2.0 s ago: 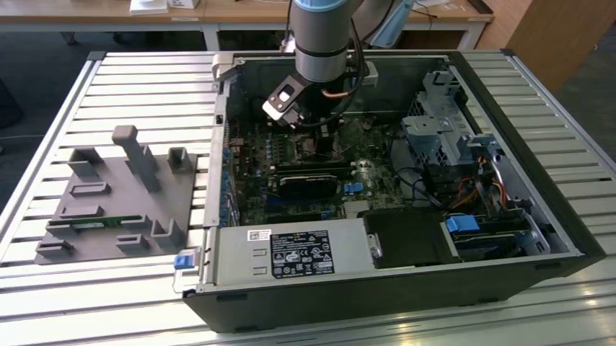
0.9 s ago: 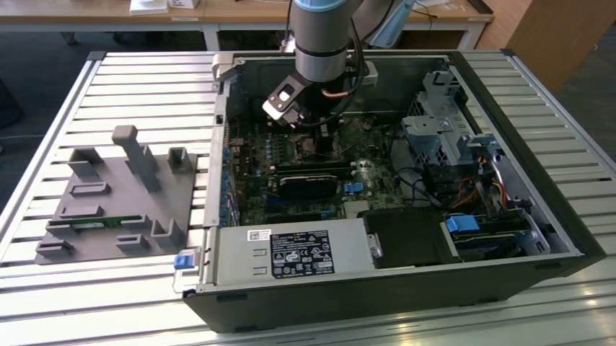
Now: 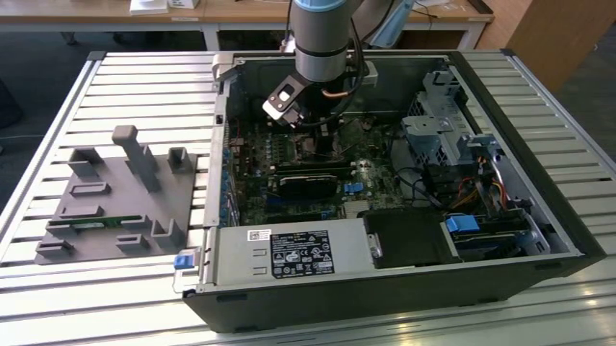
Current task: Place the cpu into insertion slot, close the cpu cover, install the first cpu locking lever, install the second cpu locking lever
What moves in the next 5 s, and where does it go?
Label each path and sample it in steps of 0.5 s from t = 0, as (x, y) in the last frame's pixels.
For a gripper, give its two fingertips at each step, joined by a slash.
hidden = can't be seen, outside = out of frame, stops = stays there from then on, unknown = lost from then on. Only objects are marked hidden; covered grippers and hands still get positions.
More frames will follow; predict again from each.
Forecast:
gripper: (319, 162)/(315, 143) (319, 162)/(315, 143) (319, 161)/(315, 142) (319, 158)/(315, 139) (318, 154)/(316, 142) (317, 149)/(316, 146) (316, 147)/(316, 147) stops

